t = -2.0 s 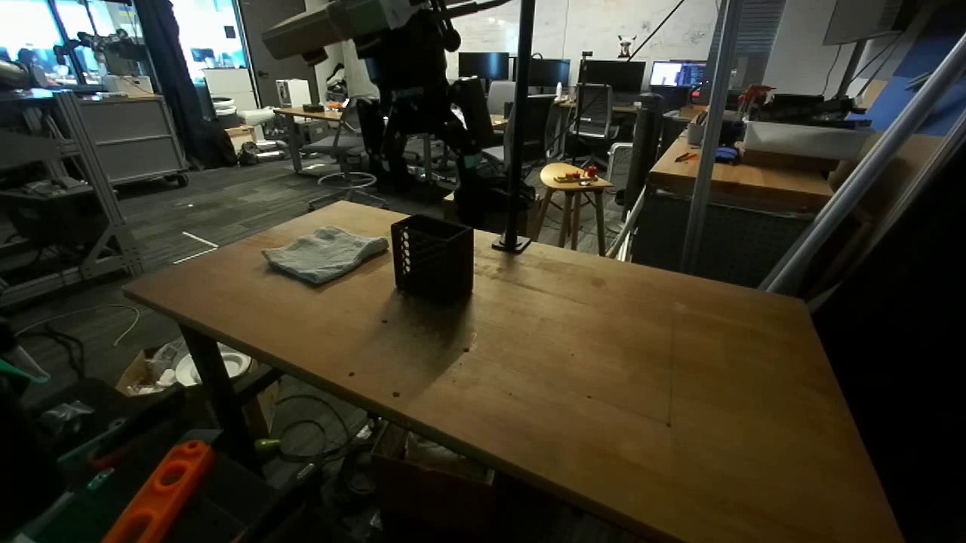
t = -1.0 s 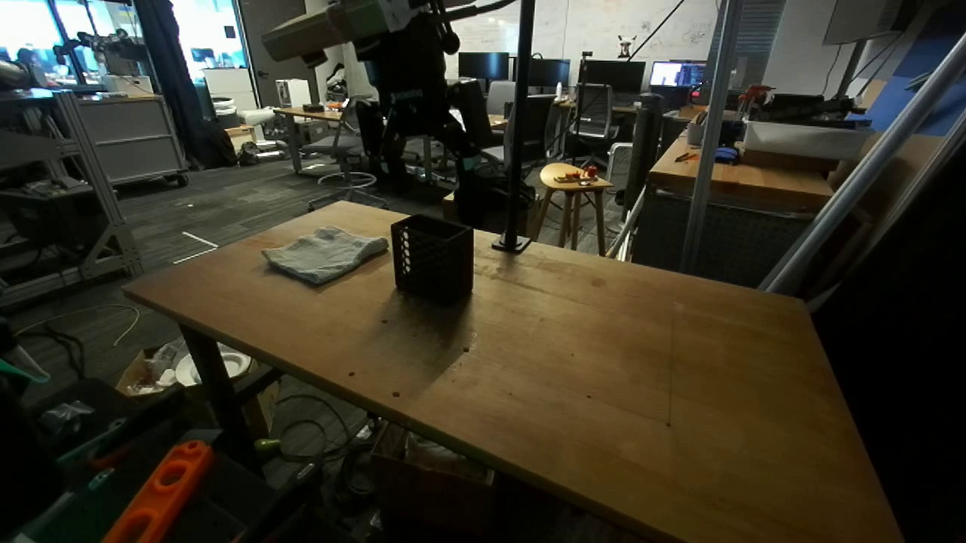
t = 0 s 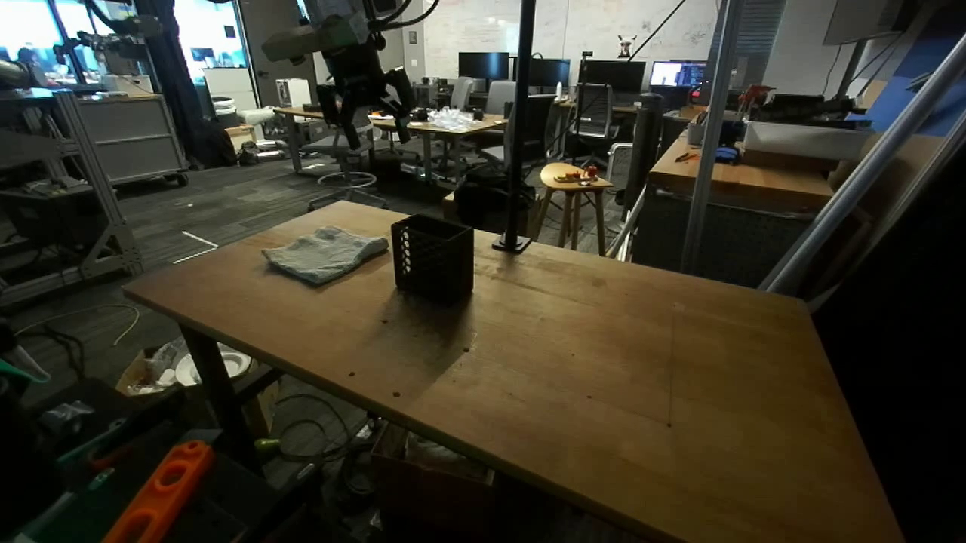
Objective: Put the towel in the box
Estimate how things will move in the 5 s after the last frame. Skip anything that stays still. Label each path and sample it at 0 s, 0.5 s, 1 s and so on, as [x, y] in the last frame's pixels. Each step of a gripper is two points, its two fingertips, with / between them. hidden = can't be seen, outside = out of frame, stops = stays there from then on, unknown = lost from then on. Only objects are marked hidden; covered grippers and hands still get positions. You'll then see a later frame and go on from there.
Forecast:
light grey towel: [324, 255] [324, 255] [324, 255] [324, 255] [324, 255] [324, 255] [323, 255] [319, 255] [313, 256] [308, 256] [338, 239]
gripper: [406, 143]/[360, 150] [395, 142]/[353, 147] [375, 151]/[335, 155] [337, 183]/[298, 187] [344, 209]/[305, 213] [359, 223]/[322, 226] [355, 247]/[319, 249] [345, 250]/[316, 251] [327, 252]/[320, 252] [319, 253]/[315, 253] [342, 232]/[337, 233]

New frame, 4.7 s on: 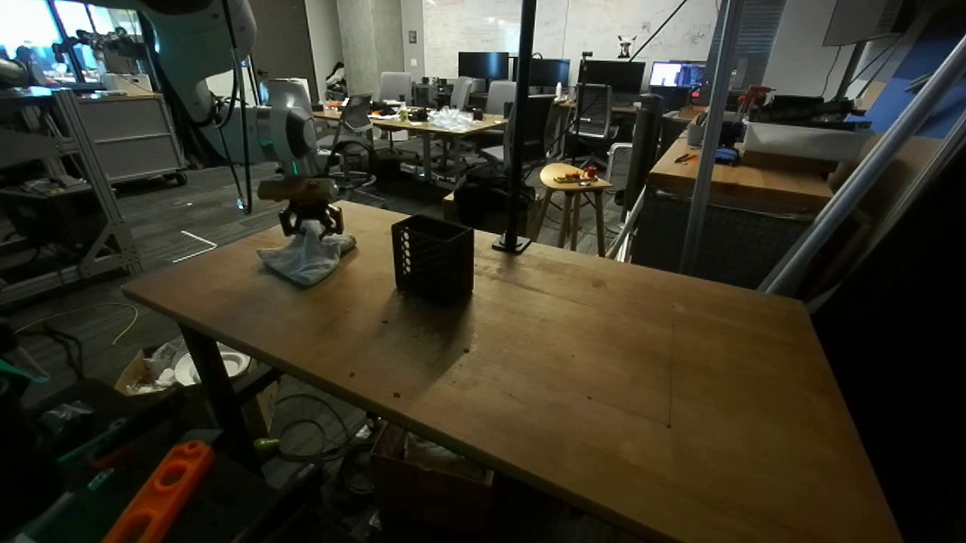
light grey towel: [308, 255] [365, 225] [430, 192] [455, 190] [439, 205] [429, 221] [430, 229] [429, 233] stops
gripper: [320, 247]/[316, 247] [375, 215]/[371, 216] [448, 184]/[443, 185] [481, 173]/[476, 173] [451, 192]/[446, 192] [435, 215]/[430, 215] [433, 226]/[428, 226] [434, 234]/[429, 233] [426, 243]/[421, 242] [415, 248]/[410, 247] [415, 249]/[409, 247]

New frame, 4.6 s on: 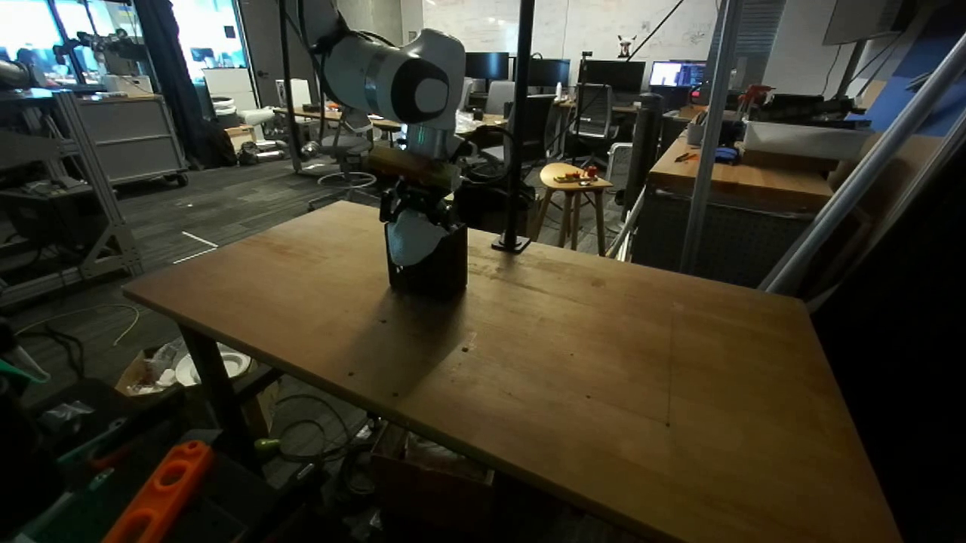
light grey towel: [421, 240] [431, 238] [441, 235] [441, 235] [441, 235] [441, 235] [441, 235] [441, 238] [441, 241] [443, 246] [444, 250]
black perforated box: [427, 255] [438, 256] [448, 258] stops
gripper: [414, 249]/[409, 247] [416, 248]/[411, 247] [453, 220]/[424, 217] [466, 199]/[421, 198] [458, 203]/[438, 203] [447, 201]/[447, 201] [443, 200]/[442, 199] [440, 211]/[440, 211] [435, 227]/[435, 227] [437, 232]/[437, 232] [440, 249]/[439, 249]

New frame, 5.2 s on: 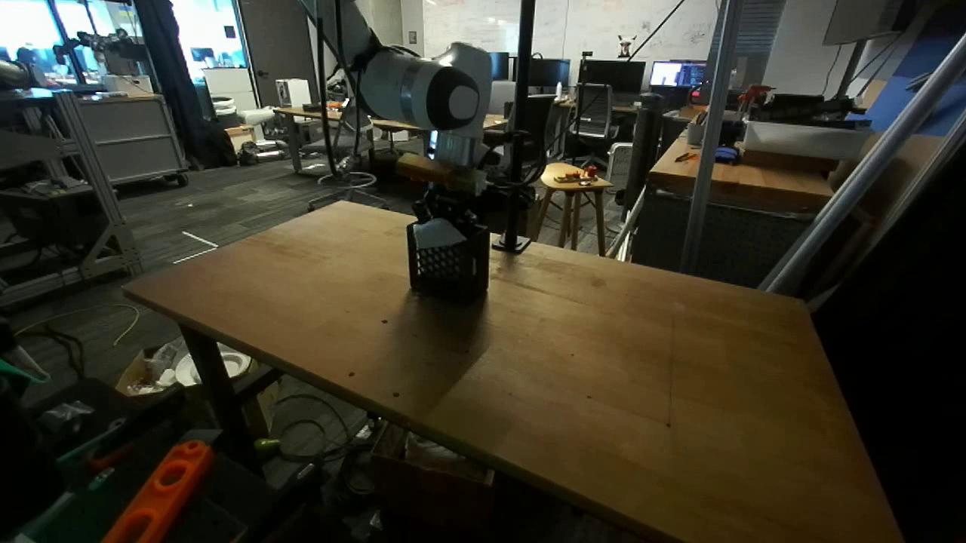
gripper: [439, 259]/[439, 259] [439, 272]/[438, 271] [439, 266]/[438, 266] [452, 218]/[452, 218] [446, 210]/[445, 210] [435, 226]/[435, 226] [427, 236]/[427, 236] [423, 245]/[423, 245] [425, 244]/[424, 244] [429, 242]/[428, 242] [441, 230]/[440, 230]

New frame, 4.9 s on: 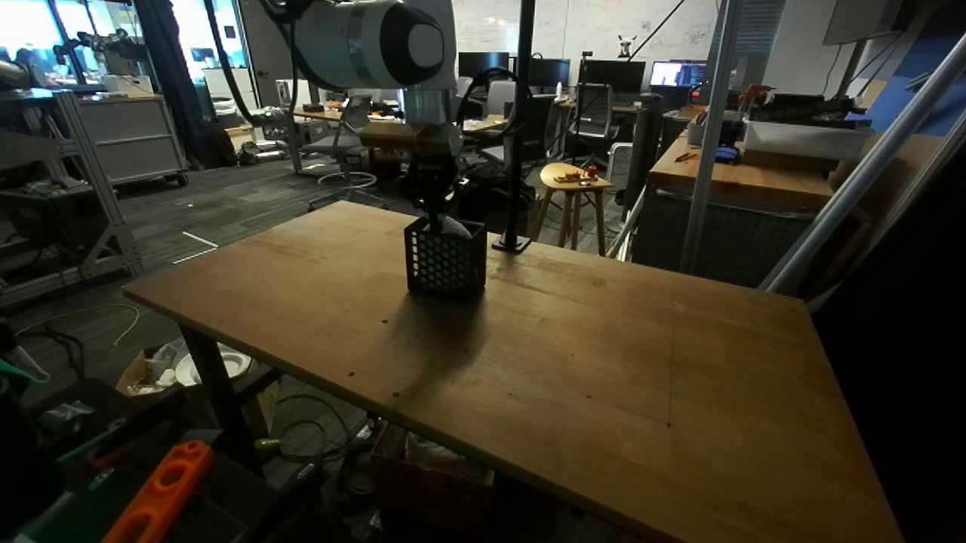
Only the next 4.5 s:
gripper: [437, 234]/[437, 234] [444, 226]/[444, 226] [442, 227]/[442, 227] [444, 220]/[443, 220] [440, 236]/[440, 235] [439, 249]/[439, 249] [421, 266]/[421, 266] [415, 270]/[414, 270] [422, 268]/[422, 268] [456, 238]/[455, 238]

